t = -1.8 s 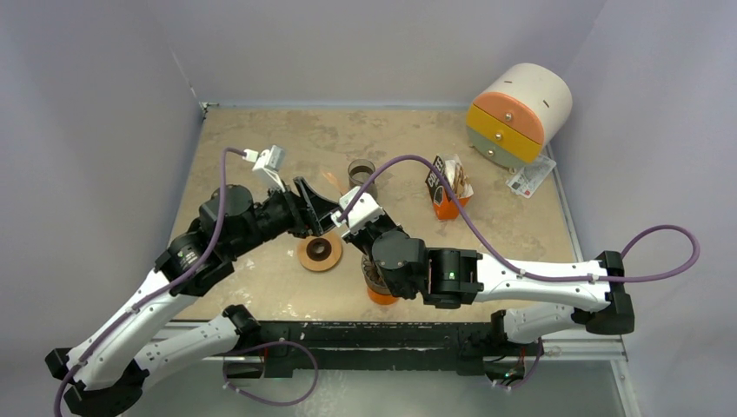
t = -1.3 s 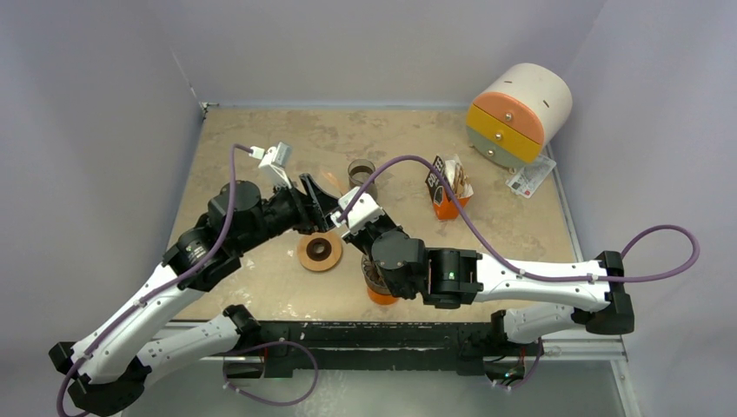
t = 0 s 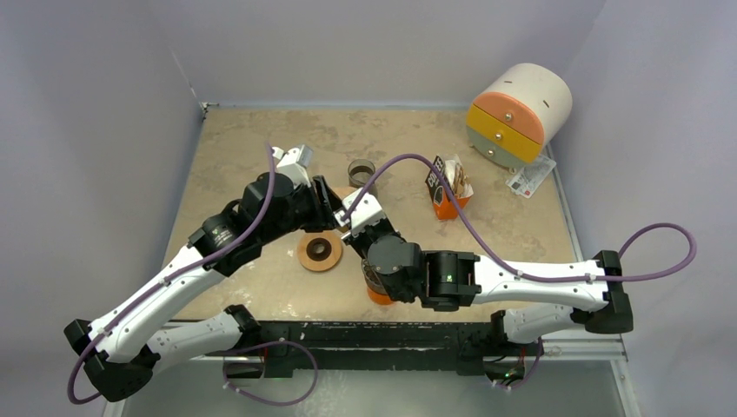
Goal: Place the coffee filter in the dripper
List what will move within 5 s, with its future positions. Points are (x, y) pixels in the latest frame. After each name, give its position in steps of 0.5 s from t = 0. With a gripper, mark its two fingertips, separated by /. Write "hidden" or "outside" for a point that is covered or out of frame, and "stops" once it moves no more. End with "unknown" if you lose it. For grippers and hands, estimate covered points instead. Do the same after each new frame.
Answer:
brown paper coffee filter: (343, 208) (342, 211) (341, 216) (339, 221) (338, 224) (340, 225) (344, 225) (345, 223) (353, 222) (364, 238) (370, 253)
robot's left gripper: (341, 210)/(352, 209) (345, 211)/(346, 211) (349, 219)/(350, 219) (348, 224)/(349, 224) (343, 225)/(345, 225) (341, 229)/(342, 229) (341, 230)/(351, 231) (351, 224)/(353, 225) (365, 224)/(366, 223) (370, 231)/(371, 231) (373, 236)/(374, 236)
robot's right gripper: (356, 210)/(356, 210) (366, 214)/(366, 214) (364, 223)/(374, 218) (354, 222)/(365, 216) (361, 219)/(361, 219) (366, 217)/(366, 217) (373, 219)/(373, 219) (375, 219)/(375, 219) (376, 217)/(376, 217) (374, 226)/(374, 226) (380, 238)/(380, 238)

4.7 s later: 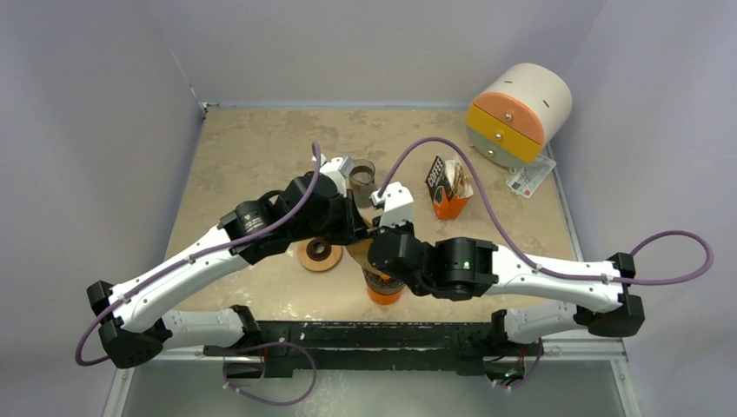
brown paper coffee filter: (368, 249) (372, 255) (376, 261) (379, 266) (381, 267) (383, 265) (386, 265) stops
robot's left gripper: (370, 233)/(371, 233) (376, 242)/(377, 242) (377, 250)/(379, 251) (383, 259)/(385, 259) (385, 264)/(387, 264) (386, 263)/(387, 264) (386, 265)/(390, 267) (383, 266)/(394, 272) (380, 267)/(393, 276) (391, 265)/(393, 266) (387, 266)/(389, 267)
robot's right gripper: (376, 235)/(376, 235) (382, 244)/(382, 244) (385, 257)/(385, 257) (391, 262)/(391, 262) (392, 262)/(394, 262) (396, 259)/(406, 259) (422, 248)/(434, 247) (431, 244)/(444, 244) (431, 243)/(445, 243) stops

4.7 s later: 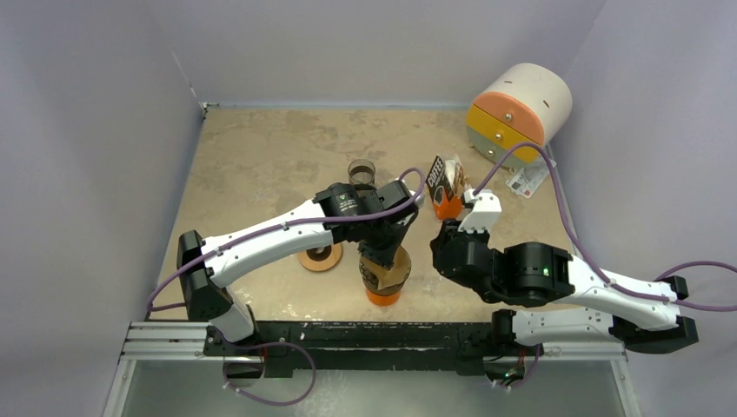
robot's left gripper: (389, 266)/(390, 267) (390, 271)/(392, 271) (381, 271)/(383, 272) (379, 273)/(382, 274) (378, 274)/(388, 276) (378, 273)/(393, 277) (383, 275)/(385, 276) (384, 276)/(386, 276) (384, 271)/(386, 272) (376, 279)/(377, 279) (375, 281)/(376, 282)
robot's right gripper: (433, 240)/(447, 240) (437, 241)/(452, 240) (436, 243)/(451, 241) (436, 242)/(452, 241) (437, 241)/(452, 240) (438, 241)/(454, 240) (438, 241)/(454, 240) (438, 242)/(453, 240) (437, 242)/(453, 241) (425, 246)/(441, 244) (407, 253)/(425, 250)

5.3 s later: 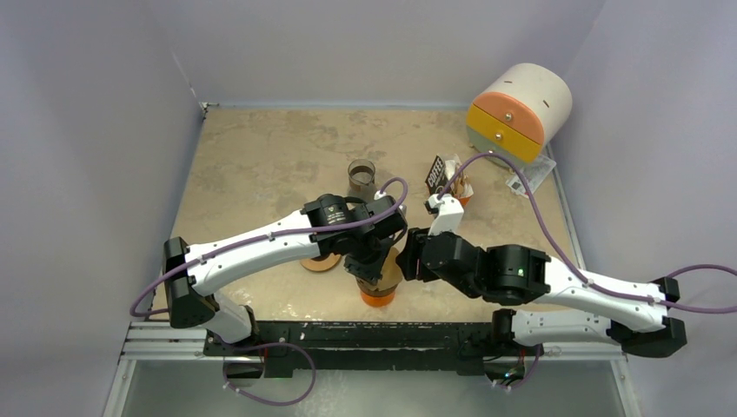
robot's left gripper: (375, 281)/(376, 282) (374, 281)/(376, 282) (372, 282)/(373, 282) (366, 279)/(367, 279) (365, 279)/(368, 280) (368, 272)/(374, 274) (352, 245)/(354, 246) (324, 271)/(325, 271) (332, 290)/(333, 290) (358, 302)/(359, 302) (371, 301)/(372, 301)
robot's right gripper: (398, 257)/(417, 253) (397, 258)/(411, 256) (399, 257)/(401, 256) (399, 257)/(399, 256) (395, 257)/(405, 256) (393, 254)/(408, 253) (415, 249)/(431, 247) (435, 248)/(452, 247) stops

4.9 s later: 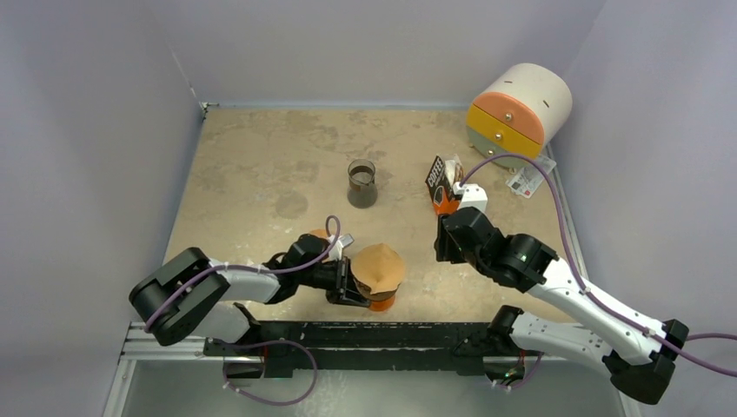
brown paper coffee filter: (378, 267) (401, 252) (433, 233) (454, 222) stops
glass dripper with orange base: (378, 281) (400, 267) (429, 250) (448, 240) stops
robot's left gripper: (369, 302)/(370, 302) (390, 289)/(391, 288) (420, 271)/(421, 271) (440, 264)/(441, 264) (429, 265)/(430, 265) (374, 262)/(377, 262) (310, 235)/(324, 239) (266, 221)/(294, 228) (259, 224)/(289, 230) stops
robot's right gripper: (437, 243)/(453, 242) (446, 238)/(463, 236) (467, 234)/(485, 233) (477, 233)/(496, 232) (469, 222)/(489, 220) (425, 198)/(446, 194) (377, 184)/(399, 179) (371, 169)/(387, 167) (372, 169)/(384, 169) (372, 165)/(376, 165) (373, 172)/(373, 172)

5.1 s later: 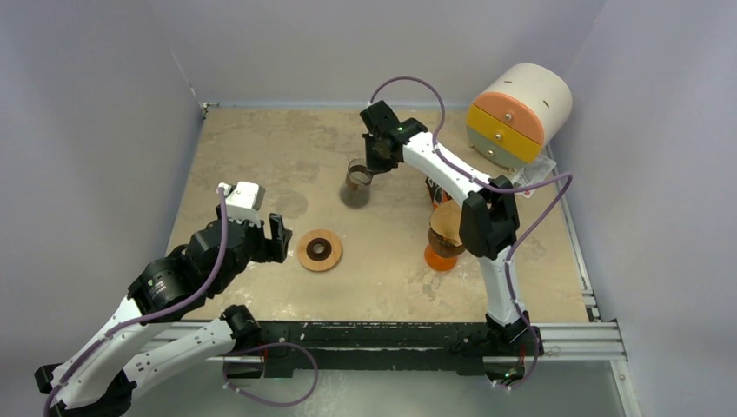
smoky glass carafe: (356, 184) (363, 183) (367, 213) (372, 246) (373, 253) (375, 261) stops
robot's left gripper: (260, 224)/(290, 231) (260, 224)/(291, 231) (262, 223)/(293, 230) (265, 222)/(296, 229) (270, 223)/(301, 231) (276, 231)/(305, 235) (287, 239)/(311, 242) (313, 237)/(324, 237) (320, 243)/(333, 241) (323, 248)/(334, 245) (326, 248)/(330, 247)
robot's right gripper: (373, 172)/(373, 172) (379, 171)/(379, 171) (383, 199)/(383, 199) (387, 230)/(387, 230) (388, 241)/(388, 241) (390, 247)/(390, 247) (385, 250)/(393, 247) (391, 239)/(406, 233) (402, 242)/(419, 236) stops

